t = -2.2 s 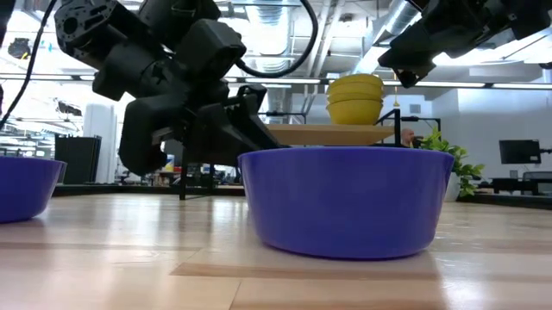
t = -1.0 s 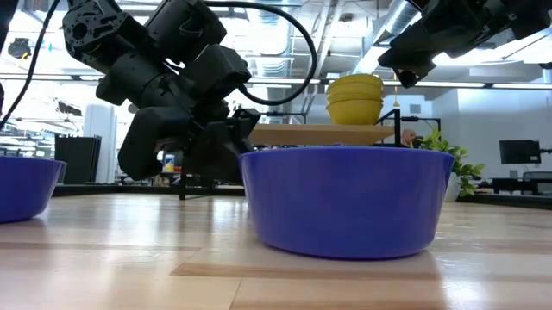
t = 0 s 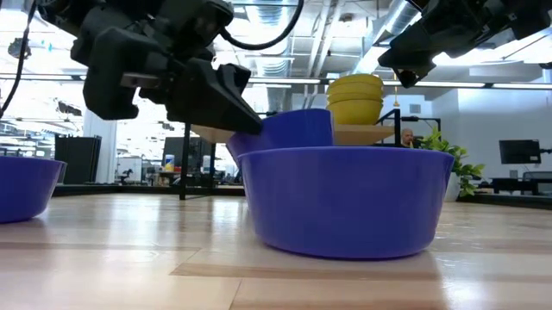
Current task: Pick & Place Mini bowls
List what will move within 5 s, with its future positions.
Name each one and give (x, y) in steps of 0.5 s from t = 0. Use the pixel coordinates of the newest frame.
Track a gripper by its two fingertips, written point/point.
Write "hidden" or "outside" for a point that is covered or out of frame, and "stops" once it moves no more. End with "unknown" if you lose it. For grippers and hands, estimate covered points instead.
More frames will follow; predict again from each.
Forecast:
small purple bowl: (282, 140) (282, 140) (236, 138) (236, 121) (274, 54) (259, 67) (254, 101) (252, 115) stops
robot's left gripper: (263, 125)/(263, 125) (263, 125)/(262, 125) (230, 114)/(230, 114) (241, 100)/(241, 100) (289, 28)/(289, 28) (272, 45)/(272, 45) (269, 99)/(269, 99) (269, 100)/(270, 100) (266, 98)/(272, 98) (243, 63)/(249, 59) (217, 105)/(216, 101)
robot's right gripper: (391, 50)/(380, 62) (390, 50)/(380, 62) (390, 50)/(380, 62) (391, 50)/(380, 62) (390, 50)/(380, 62) (390, 50)/(379, 61) (390, 50)/(379, 61) (390, 50)/(379, 61) (390, 50)/(379, 61) (391, 51)/(380, 62) (388, 66)/(377, 77)

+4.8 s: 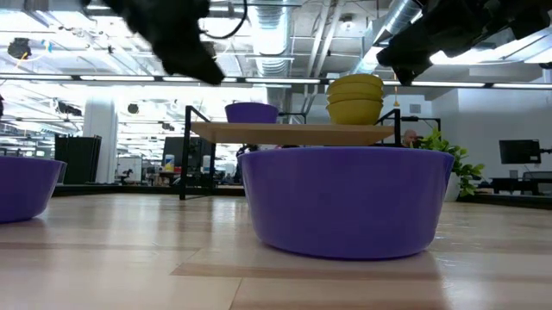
robot's left gripper: (223, 83)/(225, 77) (213, 108)/(209, 104) (207, 119)/(199, 114) (210, 121)/(202, 116) (212, 118)/(205, 112) stops
robot's right gripper: (390, 49)/(378, 60) (361, 94)/(353, 104) (315, 144)/(310, 143) (301, 145)/(300, 143) (282, 158)/(287, 155) (282, 159)/(289, 158) (277, 167)/(282, 167) (279, 174)/(282, 174) (278, 170)/(280, 168) (290, 186)/(292, 182) (291, 186)/(292, 181)

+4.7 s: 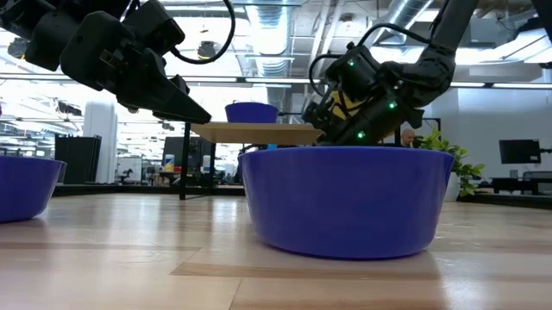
small purple bowl: hidden hidden hidden hidden hidden hidden (267, 181) (266, 181) (259, 185) stops
robot's left gripper: (213, 117)/(205, 112) (213, 117)/(205, 112) (213, 117)/(205, 112) (213, 117)/(205, 111) (213, 117)/(205, 111) (213, 117)/(205, 111) (213, 117)/(205, 111) (218, 137)/(210, 135) (242, 135)/(234, 137) (237, 149)/(231, 153) (231, 187)/(222, 196)
robot's right gripper: (291, 187)/(293, 183) (291, 186)/(292, 181) (292, 185)/(292, 182) (292, 183)/(292, 182) (288, 185)/(288, 185) (278, 175)/(278, 175) (278, 176)/(278, 176) (280, 177)/(280, 176) (286, 184)/(282, 179) (283, 161)/(280, 156) (289, 153)/(284, 149)

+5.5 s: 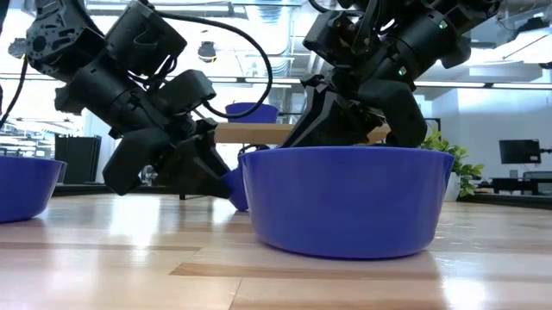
small purple bowl: (259, 183) (251, 174) (248, 171) (255, 88) (262, 63) (258, 79) (254, 88) (252, 96) (251, 101) stops
robot's left gripper: (237, 183)/(231, 191) (238, 182)/(238, 182) (239, 171)/(239, 171) (252, 77)/(252, 77) (270, 50)/(270, 50) (263, 76)/(263, 76) (264, 81)/(264, 81) (260, 84)/(261, 84) (258, 85)/(262, 84) (256, 72)/(260, 73) (230, 59)/(234, 63)
robot's right gripper: (290, 155)/(286, 150) (290, 155)/(286, 151) (292, 156)/(288, 151) (315, 106)/(311, 105) (328, 103)/(323, 102) (332, 111)/(327, 110) stops

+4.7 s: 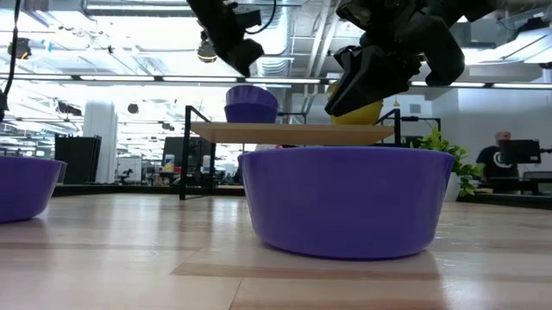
robot's left gripper: (245, 71)/(249, 74) (232, 53)/(236, 56) (232, 74)/(233, 75) (240, 71)/(242, 72) (274, 83)/(276, 83) (135, 89)/(130, 86) (38, 108)/(30, 104) (44, 121)/(32, 115) (42, 143)/(29, 138) (54, 125)/(38, 117) (53, 53)/(23, 36)
robot's right gripper: (334, 113)/(329, 112) (334, 113)/(329, 112) (334, 113)/(329, 112) (334, 113)/(329, 112) (344, 123)/(339, 121) (341, 120)/(337, 120) stops

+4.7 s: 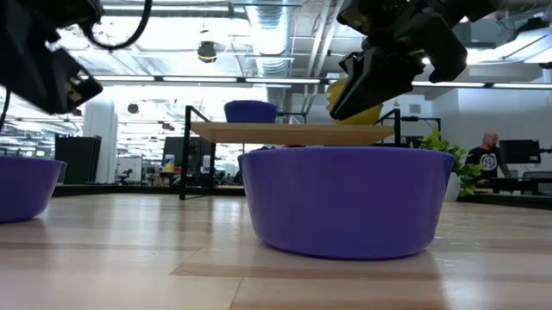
small purple bowl: (3, 189) (3, 189) (3, 189) (3, 189) (4, 189) (17, 188) (24, 188) stops
robot's left gripper: (63, 108)/(46, 97) (42, 26)/(11, 7) (73, 98)/(61, 91) (69, 150)/(52, 145) (58, 157)/(41, 153) (36, 192)/(18, 192) (31, 199)/(12, 200) (40, 197)/(21, 198) (69, 152)/(54, 145) (37, 144)/(19, 133) (12, 168)/outside

